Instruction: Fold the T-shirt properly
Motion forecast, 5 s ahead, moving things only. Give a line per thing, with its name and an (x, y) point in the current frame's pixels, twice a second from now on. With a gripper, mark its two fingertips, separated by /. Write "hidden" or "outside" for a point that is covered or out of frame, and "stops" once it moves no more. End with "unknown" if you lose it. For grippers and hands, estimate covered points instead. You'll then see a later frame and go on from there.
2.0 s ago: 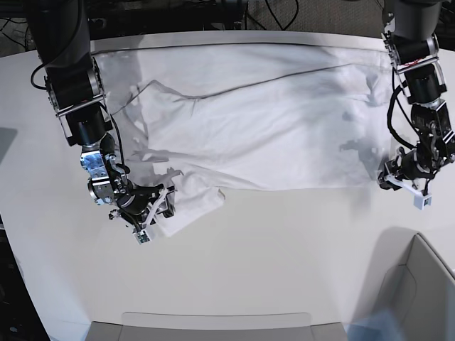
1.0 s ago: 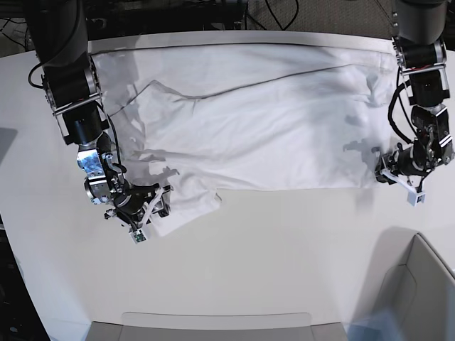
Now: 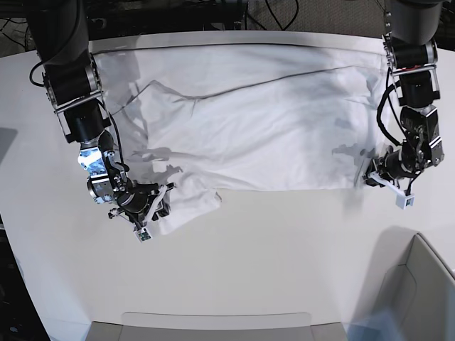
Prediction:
white T-shirt: (238, 123) (240, 124) (240, 128) (237, 124) (236, 113) (234, 102) (231, 94) (226, 92) stops
robot's left gripper: (359, 170)/(358, 170) (372, 179)/(371, 179) (376, 187)/(375, 187) (374, 164)/(372, 164) (389, 154)/(388, 154) (388, 131)/(387, 131) (394, 108)/(393, 108) (388, 91)/(387, 90) (392, 101)/(383, 100) (395, 99)/(387, 97) (382, 88)/(375, 87)
robot's right gripper: (157, 209)/(150, 212) (160, 225)/(159, 226) (155, 243)/(154, 243) (149, 216)/(147, 217) (136, 179)/(134, 181) (117, 158)/(115, 159) (114, 118)/(112, 119) (115, 91)/(113, 92) (121, 90)/(106, 97) stops

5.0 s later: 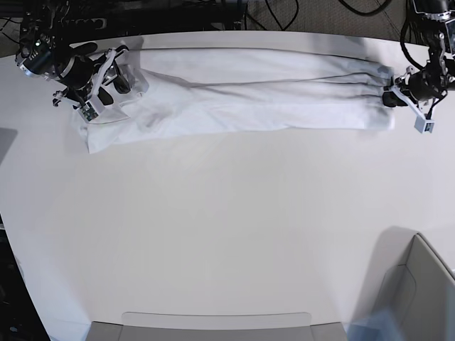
white T-shirt: (227, 92) (217, 92) (214, 95) (241, 104) (238, 103) (238, 102) (229, 103) (225, 105) (243, 106) (247, 106) (239, 106)
robot's left gripper: (382, 88)/(375, 87) (348, 77)/(342, 74) (371, 91)/(369, 91) (391, 97)/(384, 96) (392, 95)/(383, 94) (398, 92)/(388, 91) (369, 76)/(360, 74) (346, 81)/(343, 81) (410, 102)/(408, 102) (410, 102)/(408, 102) (361, 109)/(358, 108)
robot's right gripper: (123, 91)/(108, 99) (122, 89)/(108, 98) (119, 92)/(104, 100) (115, 97)/(100, 105) (116, 97)/(101, 105) (116, 97)/(101, 105) (113, 97)/(98, 106) (113, 98)/(98, 106) (113, 106)/(98, 114) (114, 111)/(99, 118) (119, 112)/(104, 120)

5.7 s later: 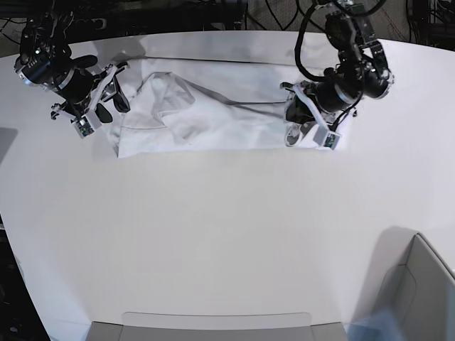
white T-shirt: (227, 106) (223, 106) (221, 106) (221, 106) (221, 105) (221, 105) (221, 105) (221, 105) (221, 105) (228, 106) (249, 111)
robot's left gripper: (278, 114)/(276, 112) (256, 112)/(253, 110) (242, 106)/(232, 100) (233, 104)/(232, 103) (300, 119)/(299, 119) (238, 91)/(238, 91) (252, 113)/(252, 113) (255, 113)/(255, 113) (254, 111)/(254, 110) (254, 105)/(254, 105) (254, 104)/(254, 104)
robot's right gripper: (123, 110)/(107, 118) (123, 107)/(108, 114) (123, 108)/(108, 116) (123, 108)/(108, 116) (123, 110)/(108, 117) (122, 115)/(107, 122) (130, 129)/(115, 135) (122, 111)/(112, 112) (114, 103)/(103, 101) (135, 111)/(126, 108) (181, 123)/(173, 125)

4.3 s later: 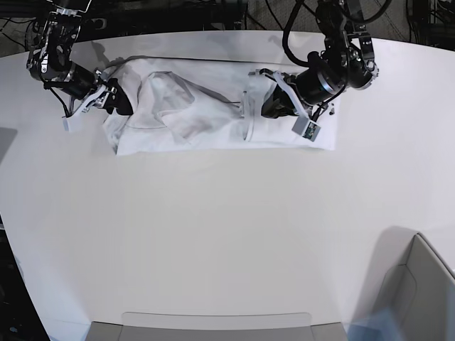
white T-shirt: (221, 105) (237, 107) (233, 127) (197, 153) (190, 169) (193, 172) (199, 173) (204, 173) (204, 168) (216, 161) (214, 160)
robot's left gripper: (254, 107)/(254, 107) (254, 106)/(254, 105) (254, 101)/(254, 101) (255, 101)/(255, 101) (255, 91)/(255, 91) (260, 89)/(260, 89) (260, 89)/(260, 89) (260, 90)/(260, 90) (255, 116)/(254, 115) (244, 149)/(243, 149) (186, 133)/(186, 132)
robot's right gripper: (133, 109)/(124, 106) (169, 118)/(159, 117) (183, 143)/(180, 144) (81, 182)/(77, 182) (149, 200)/(145, 202) (183, 197)/(179, 200) (214, 186)/(205, 193) (271, 150)/(258, 163) (174, 212)/(173, 213) (174, 163)/(174, 163) (165, 221)/(165, 221)

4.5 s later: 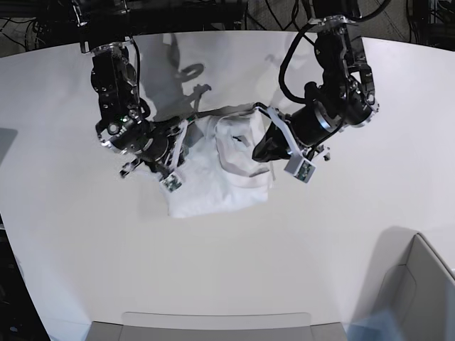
white T-shirt: (216, 161) (214, 160) (212, 160) (221, 151) (231, 144) (232, 148) (264, 190) (264, 190) (324, 188) (349, 186) (350, 185)
robot's left gripper: (244, 149)/(243, 149) (186, 133)/(186, 132) (226, 120)/(226, 120) (261, 183)/(260, 183) (236, 157)/(236, 156) (205, 90)/(205, 90) (243, 144)/(242, 143) (235, 193)/(234, 193) (317, 182)/(316, 182) (340, 198)/(340, 198) (351, 86)/(350, 86)
robot's right gripper: (174, 163)/(174, 163) (165, 221)/(165, 221) (170, 197)/(170, 197) (181, 129)/(181, 129) (159, 183)/(159, 184) (117, 176)/(117, 176) (117, 166)/(117, 166) (122, 145)/(121, 145) (120, 145)/(120, 145) (127, 155)/(127, 155) (141, 46)/(140, 46)

